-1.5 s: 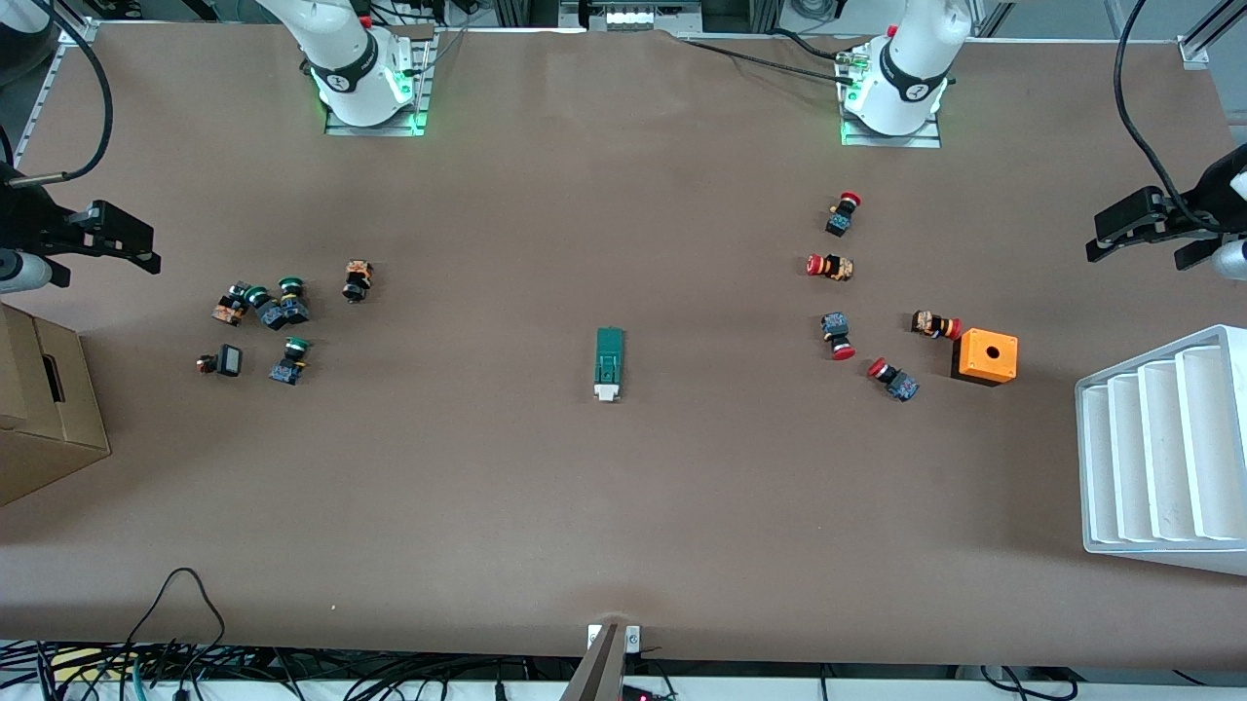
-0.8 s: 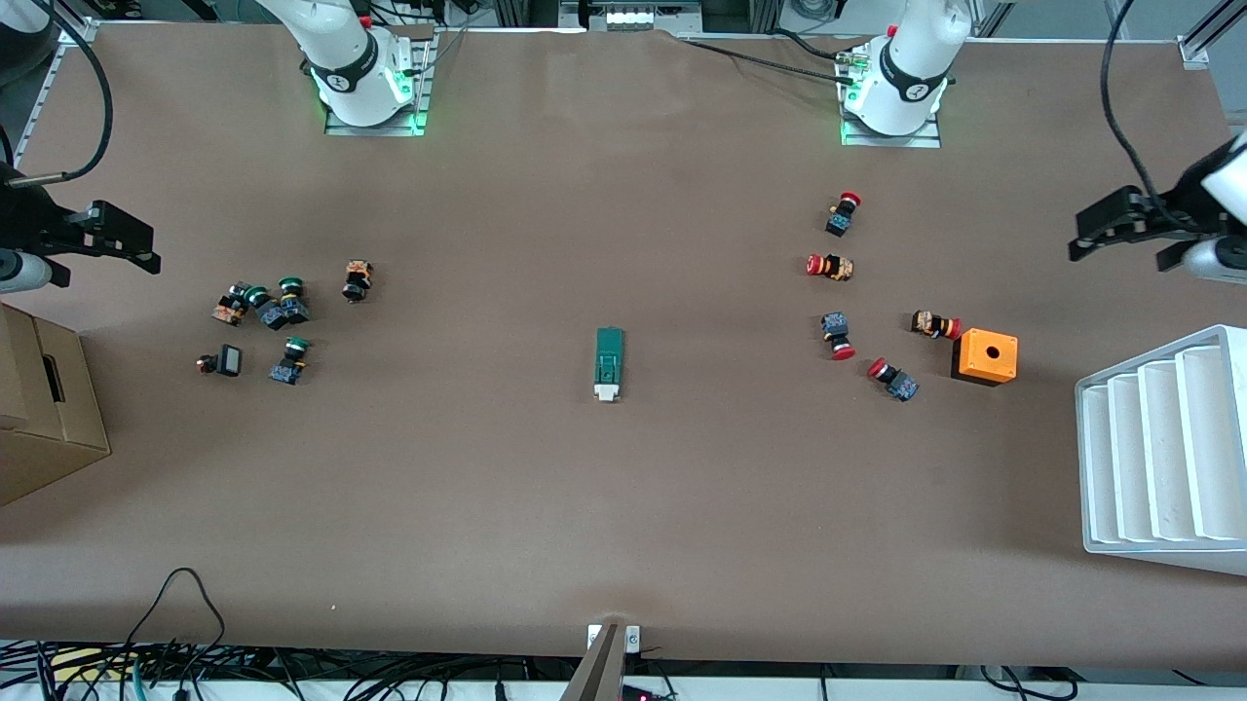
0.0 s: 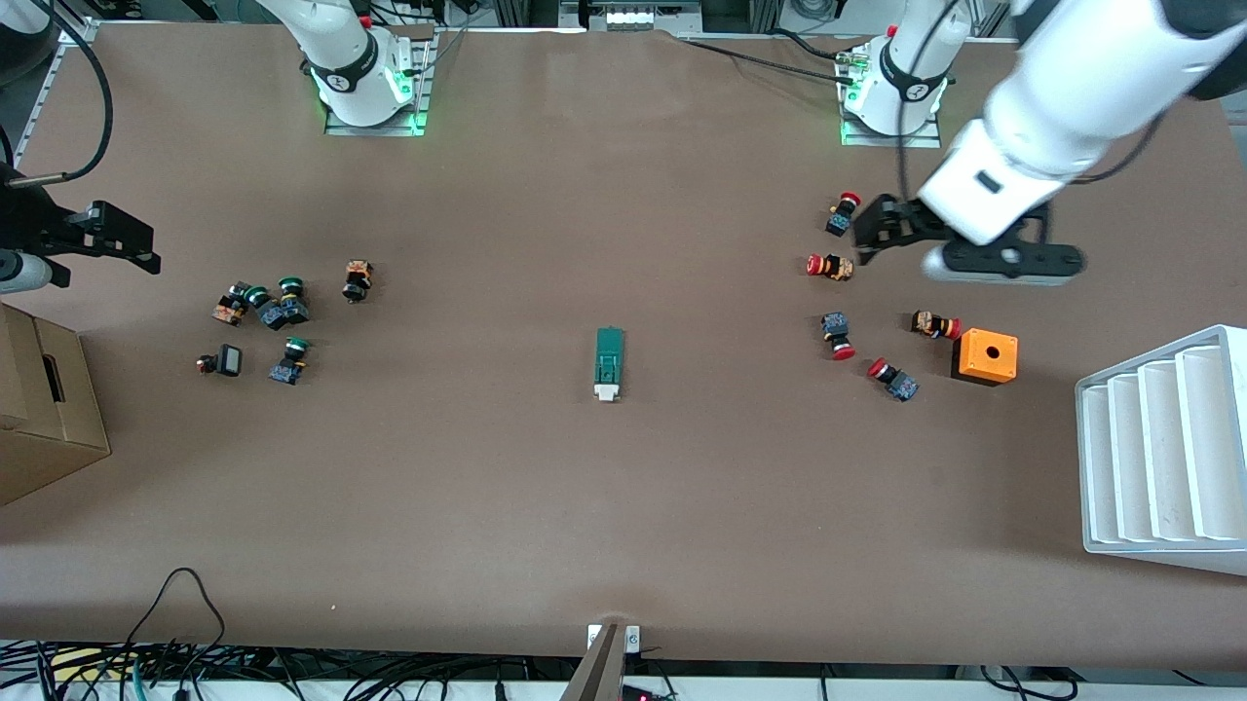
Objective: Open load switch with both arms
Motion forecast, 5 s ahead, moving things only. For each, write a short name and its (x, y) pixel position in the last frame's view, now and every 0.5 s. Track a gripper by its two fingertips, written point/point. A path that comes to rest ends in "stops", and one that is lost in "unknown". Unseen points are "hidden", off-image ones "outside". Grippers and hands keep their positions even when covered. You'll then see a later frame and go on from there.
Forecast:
robot's left gripper: (862, 258)/(937, 261) (765, 279)/(835, 277) (679, 307)/(743, 304) (621, 319)/(679, 313) (588, 322)/(642, 318) (584, 325)/(634, 327) (588, 333)/(637, 337) (580, 332)/(629, 340) (581, 338)/(629, 347) (579, 344)/(625, 353) (585, 353)/(621, 360)
robot's right gripper: (73, 280)/(156, 268) (73, 281)/(156, 269) (73, 281)/(156, 269) (73, 281)/(156, 269) (75, 284)/(158, 272) (110, 311)/(185, 293) (176, 368)/(239, 361) (295, 415)/(342, 440) (402, 427)/(433, 471) (486, 410)/(504, 462) (551, 402)/(552, 459)

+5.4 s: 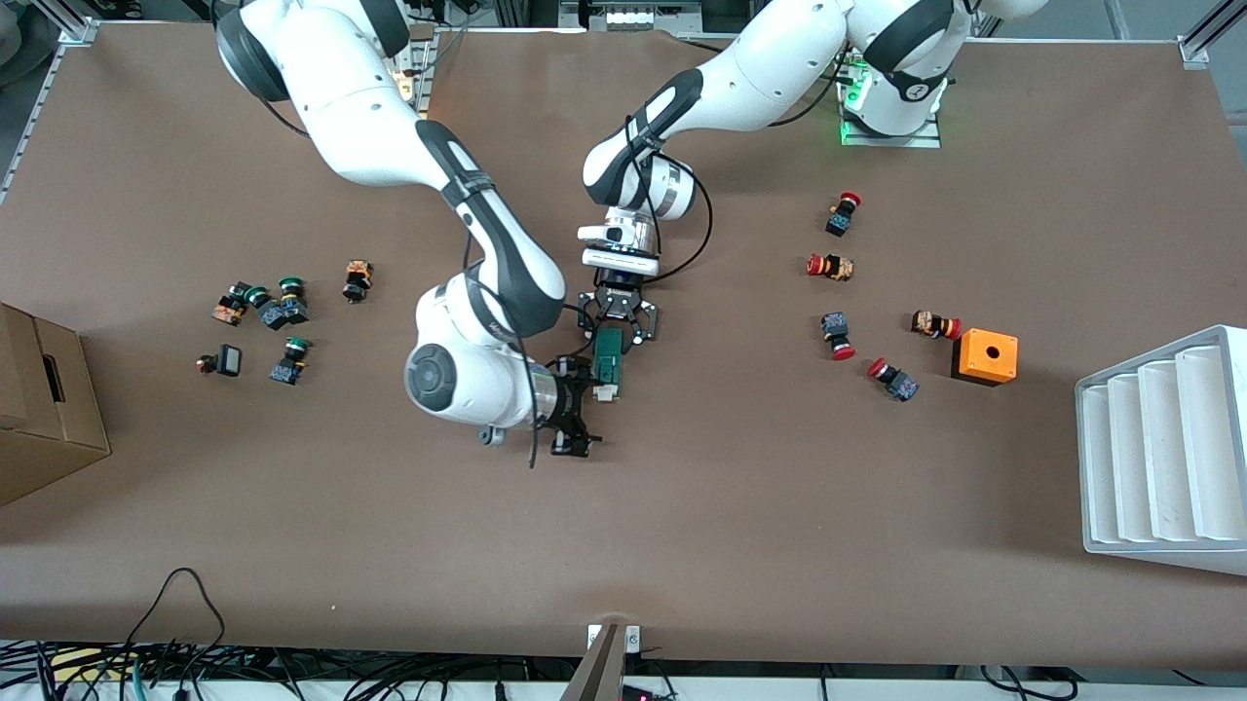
robot's right gripper: (597, 387)/(595, 438) (600, 379)/(599, 426) (604, 368)/(605, 410) (606, 365)/(608, 403) (606, 371)/(608, 402) (607, 375)/(608, 401) (607, 382)/(608, 400) (608, 383)/(608, 397) (608, 383)/(608, 397) (607, 375)/(608, 388) (609, 360)/(610, 373)

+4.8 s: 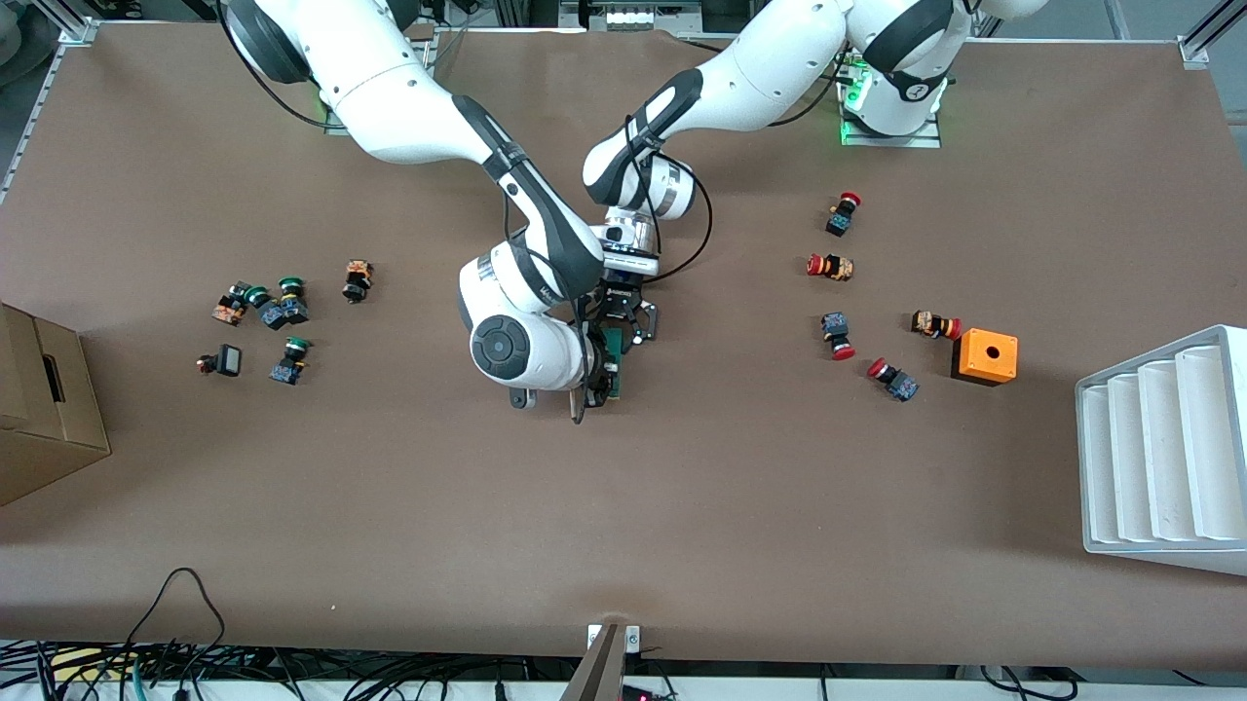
robot's right gripper: (609, 361)/(610, 374) (609, 358)/(610, 372) (607, 354)/(609, 368) (607, 342)/(609, 355) (607, 339)/(609, 352) (607, 336)/(609, 348) (608, 338)/(609, 351) (608, 339)/(610, 351) (594, 331)/(601, 374) (489, 345)/(520, 394) (350, 328)/(401, 357)

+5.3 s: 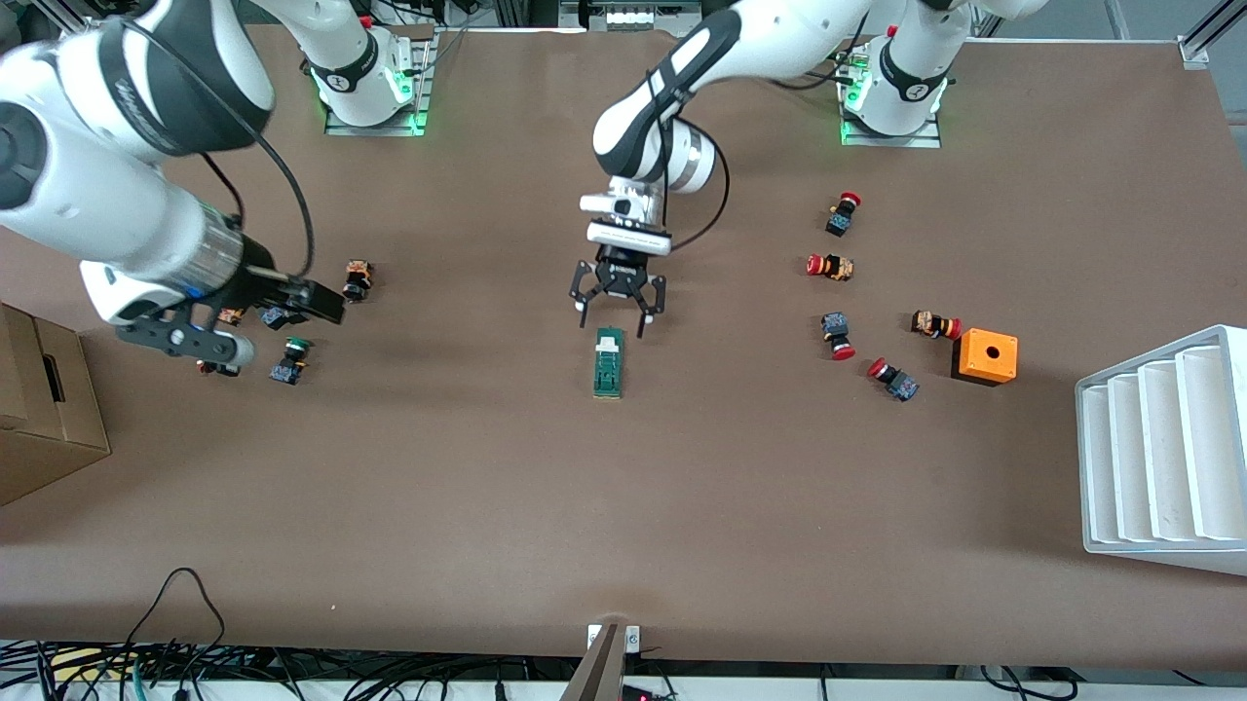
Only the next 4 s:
robot's left gripper: (583, 331)/(635, 340) (584, 305)/(638, 305) (616, 305)/(673, 295) (696, 318)/(764, 308) (809, 312)/(881, 299) (936, 311)/(1005, 297) (1047, 307)/(1124, 311) (1103, 289)/(1187, 303) (1063, 280)/(1147, 289)
robot's right gripper: (275, 304)/(339, 319) (177, 275)/(249, 274) (148, 263)/(223, 258) (135, 265)/(212, 260) (126, 265)/(206, 260) stops

